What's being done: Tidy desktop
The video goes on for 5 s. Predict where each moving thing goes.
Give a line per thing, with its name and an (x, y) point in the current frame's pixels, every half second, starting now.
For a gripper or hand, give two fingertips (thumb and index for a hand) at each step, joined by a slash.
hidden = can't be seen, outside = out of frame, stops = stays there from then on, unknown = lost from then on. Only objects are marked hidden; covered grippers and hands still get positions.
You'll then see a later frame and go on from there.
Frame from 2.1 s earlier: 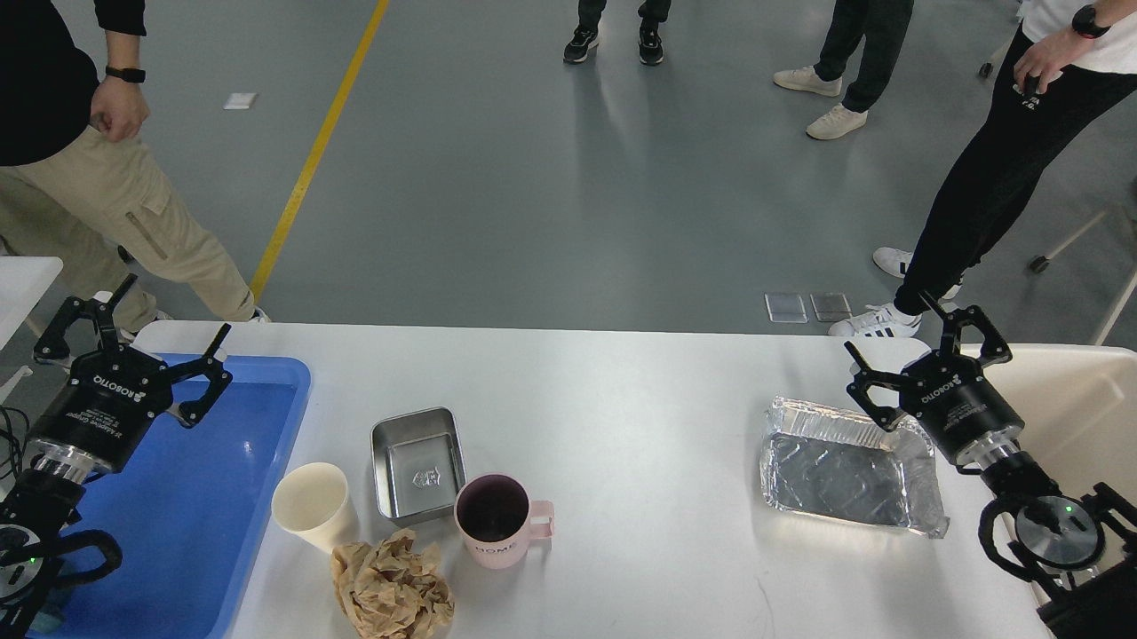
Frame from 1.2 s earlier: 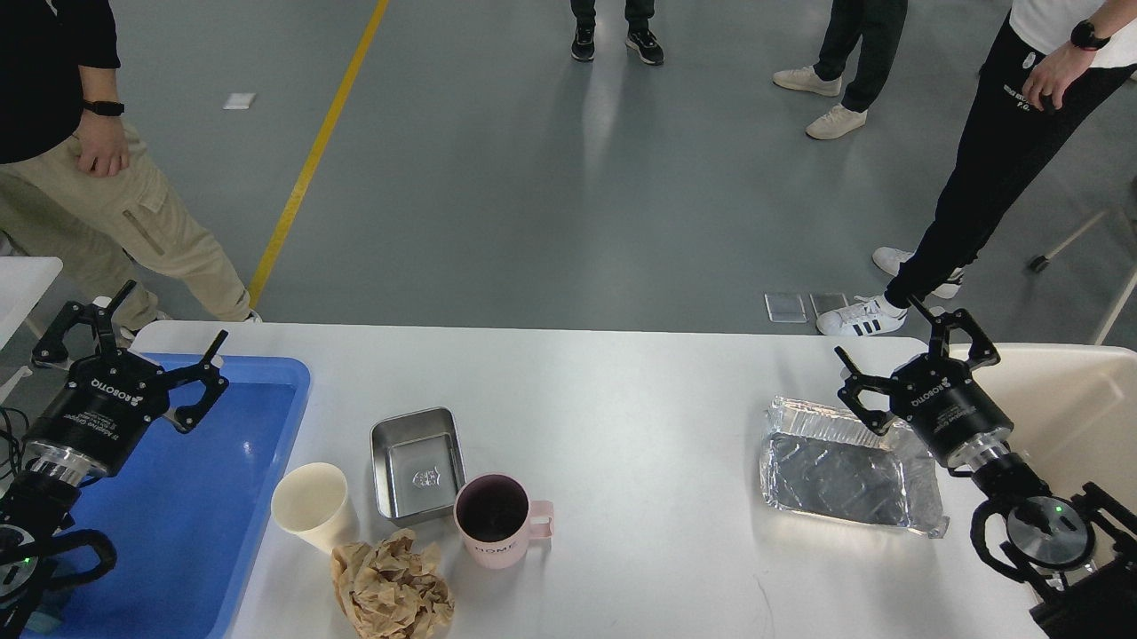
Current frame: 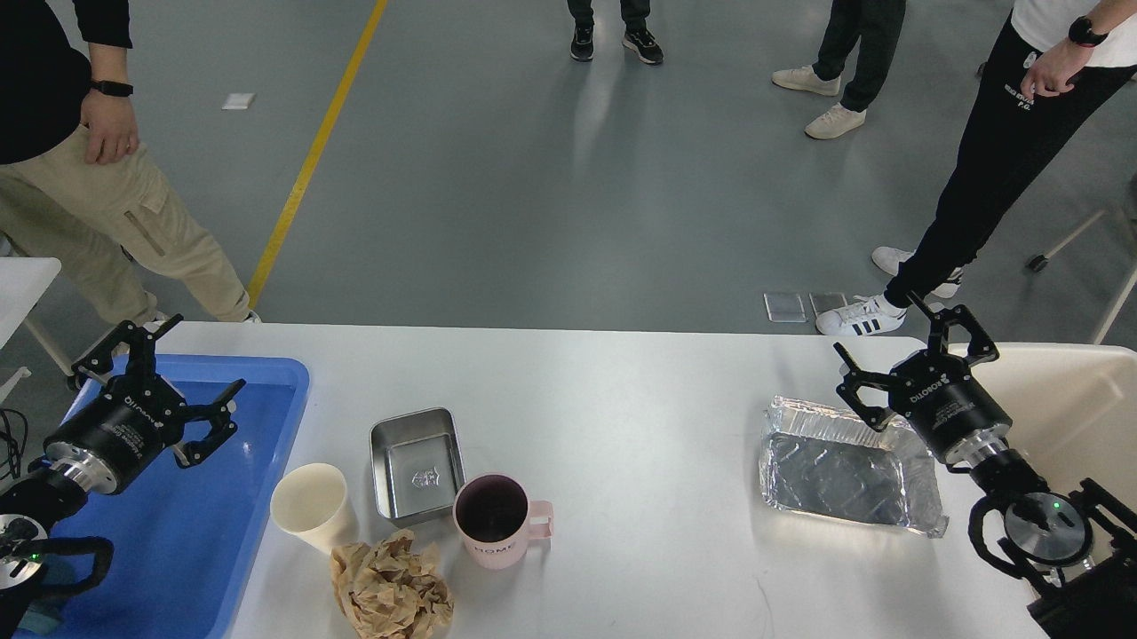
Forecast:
hand on the left: (83, 128)/(92, 162) (39, 56)/(38, 84) (4, 23)/(0, 49) stops
robot's left gripper: (183, 314)/(243, 369) (96, 379)/(114, 455) (15, 367)/outside (0, 325)/outside outside outside (42, 324)/outside (220, 363)/(150, 369) (389, 410)/(332, 382) (484, 485)/(438, 438) (498, 497)/(456, 447)
robot's right gripper: (902, 289)/(837, 336) (900, 290)/(834, 337) (874, 297)/(810, 343) (882, 299)/(818, 345) (879, 297)/(814, 343) stops

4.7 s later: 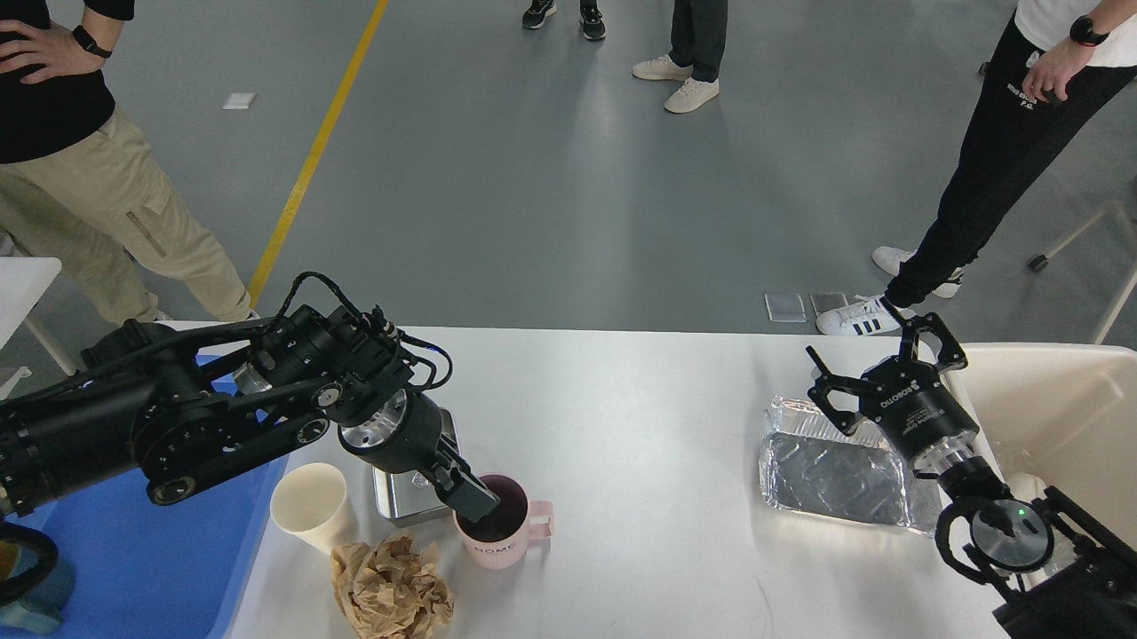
pink mug: (499, 522) (499, 522) (499, 522) (499, 522) (499, 522) (498, 527) (515, 507) (573, 448) (498, 377) (264, 337) (174, 409)
hand on the right: (1025, 82)/(1032, 99) (1025, 83)/(1032, 101) (1026, 83)/(1033, 101) (1029, 84)/(1036, 102) (1039, 87)/(1046, 104) (1072, 98)/(1076, 114) (1075, 119)/(1082, 134) (1101, 194)/(1111, 204) outside (1112, 206)/(1112, 220) (1096, 180)/(1094, 195)
robot's left gripper: (501, 498)/(460, 447) (484, 486)/(442, 439) (499, 485)/(459, 441) (508, 500)/(472, 458) (501, 497)/(484, 473) (491, 495)/(488, 491) (492, 484)/(492, 484) (557, 414)/(556, 413) (468, 328)/(466, 326) (242, 299)/(240, 298) (108, 386)/(106, 384)

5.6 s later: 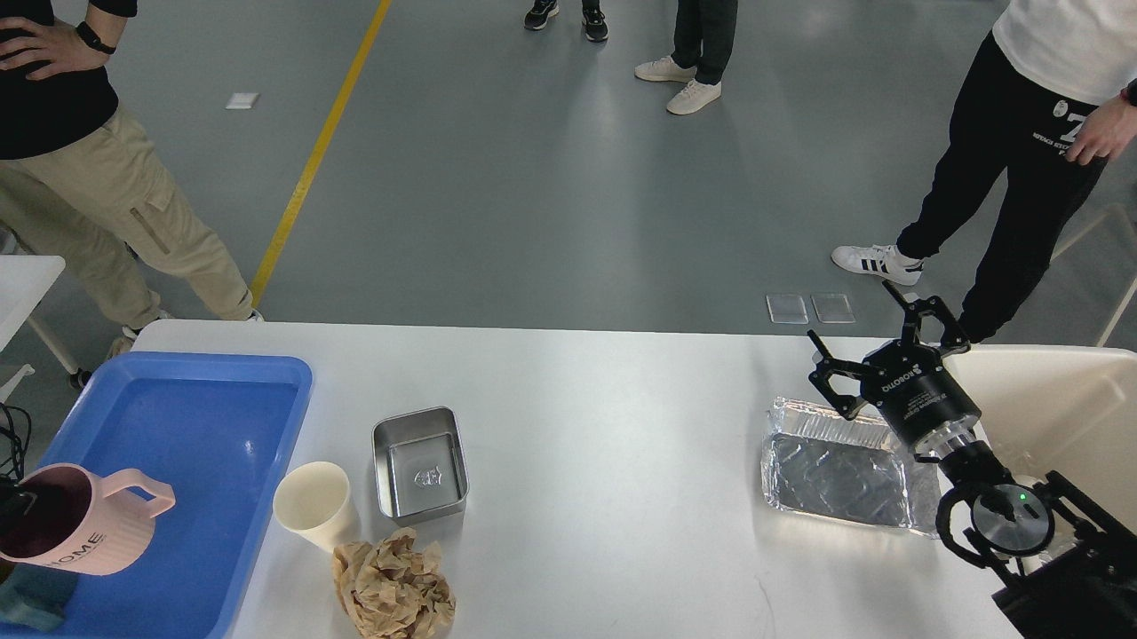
pink mug: (85, 520) (79, 530) (107, 565) (112, 575) (133, 577) stops
robot's left gripper: (54, 492)/(51, 491) (65, 504)/(63, 502) (84, 538)/(81, 536) (97, 547)/(91, 543) (129, 543)/(91, 519) (175, 464)/(113, 453) (218, 307)/(175, 344) (194, 286)/(170, 347) (109, 344)/(64, 410) (95, 352)/(53, 421) (94, 354)/(54, 419)

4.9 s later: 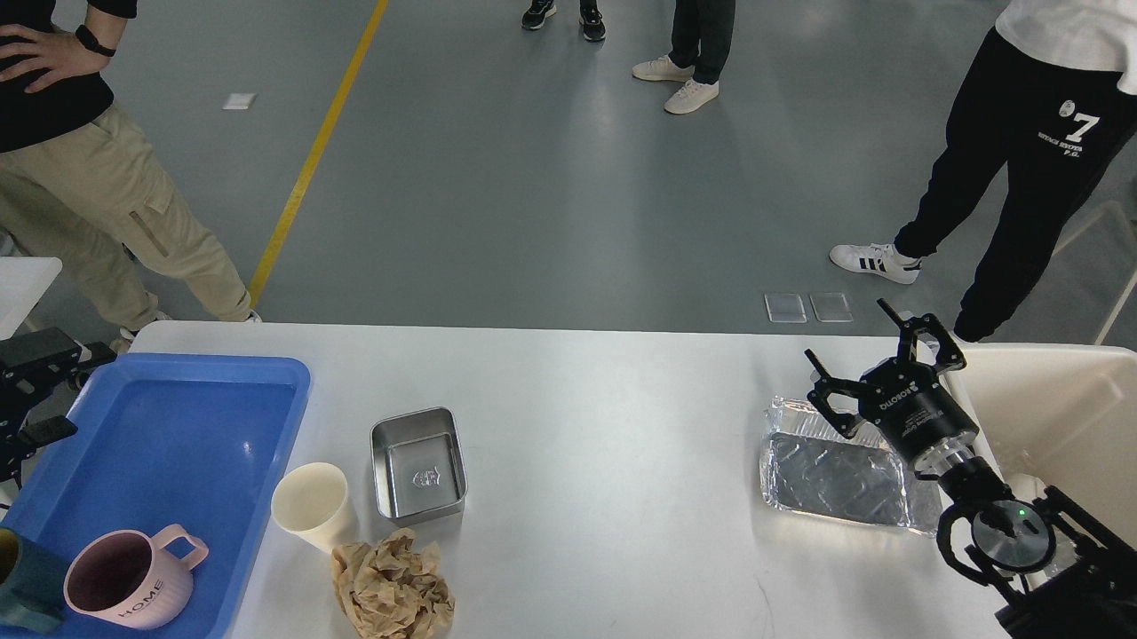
small steel tray: (418, 463) (418, 463) (418, 463) (418, 463) (418, 463) (418, 463) (418, 463) (418, 463) (410, 461) (412, 448) (439, 399)
robot's left gripper: (109, 353)/(72, 420) (164, 372)/(99, 388) (258, 370)/(197, 361) (351, 411)/(306, 371) (354, 419)/(330, 366) (376, 425)/(359, 375) (393, 431)/(374, 382) (393, 420)/(385, 401) (381, 419)/(379, 414) (376, 416)/(375, 415) (407, 360)/(407, 360)

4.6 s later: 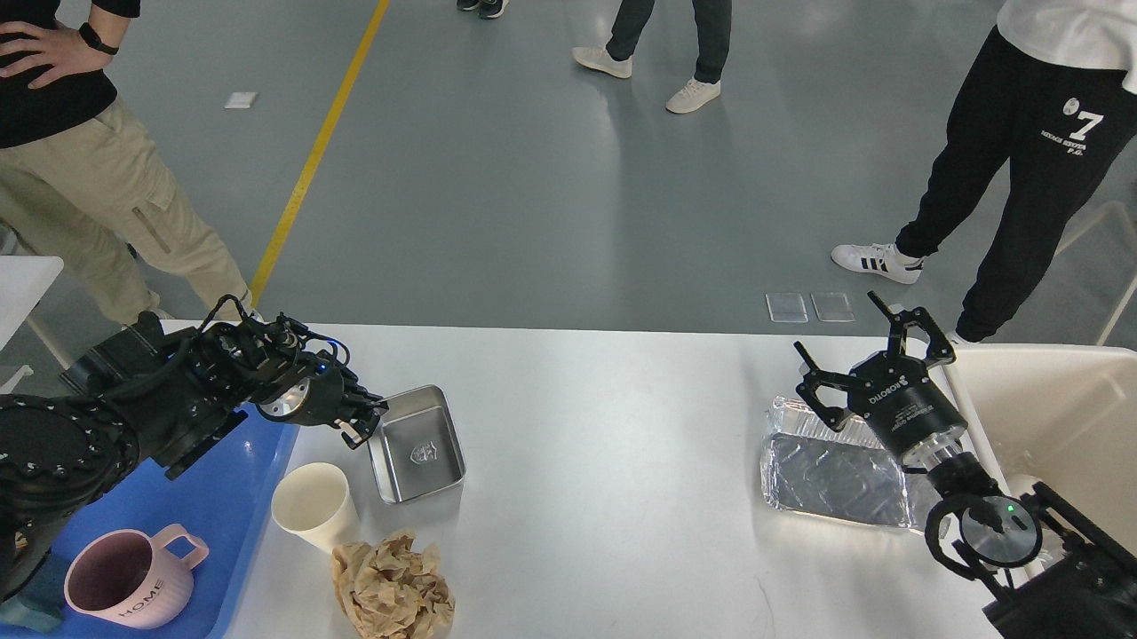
small steel tray: (414, 444) (438, 388) (433, 351) (323, 310) (140, 317) (57, 375) (50, 406) (151, 424) (189, 431) (229, 422) (246, 419)
robot's left gripper: (385, 400)/(385, 400) (410, 359)/(409, 358) (424, 336)/(422, 335) (277, 313)/(275, 313) (65, 332)/(63, 332) outside outside (96, 427)/(92, 427) (141, 435)/(105, 438) (261, 388)/(225, 395) (216, 312)/(178, 341)

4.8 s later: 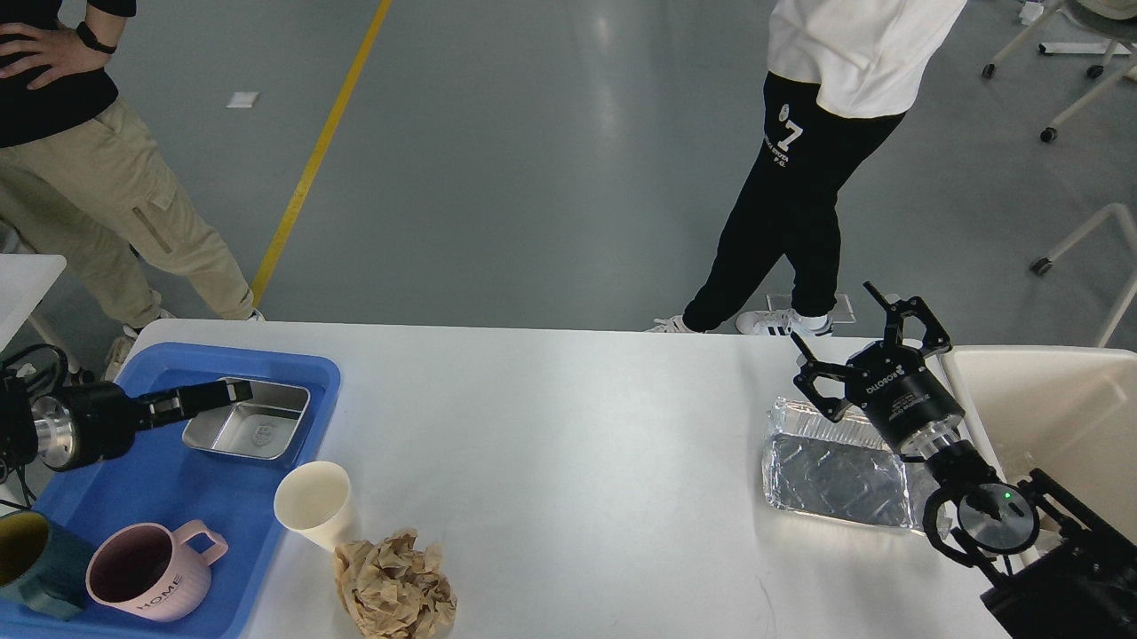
hand on the left: (4, 28)/(0, 52) (4, 25)/(0, 48) (4, 25)/(0, 48) (4, 26)/(0, 49) (4, 27)/(0, 51) (4, 31)/(0, 54) (4, 34)/(0, 57) outside outside (124, 48)/(121, 67) (59, 31)/(55, 56)
robot's left gripper: (249, 380)/(204, 393) (103, 160)/(120, 227) outside/(66, 208) (3, 250)/(79, 306) outside/(66, 315) (34, 252)/(101, 315) (91, 265)/(155, 325) (100, 252)/(176, 307) (89, 286)/(167, 335) (107, 292)/(184, 341) (118, 290)/(193, 340)
robot's right gripper: (858, 278)/(793, 325) (849, 283)/(786, 331) (838, 294)/(779, 344) (844, 297)/(788, 349) (854, 292)/(797, 345) (839, 289)/(781, 341) (841, 282)/(784, 334) (872, 281)/(815, 332) (868, 270)/(809, 321) (925, 237)/(858, 287) outside/(1076, 206)

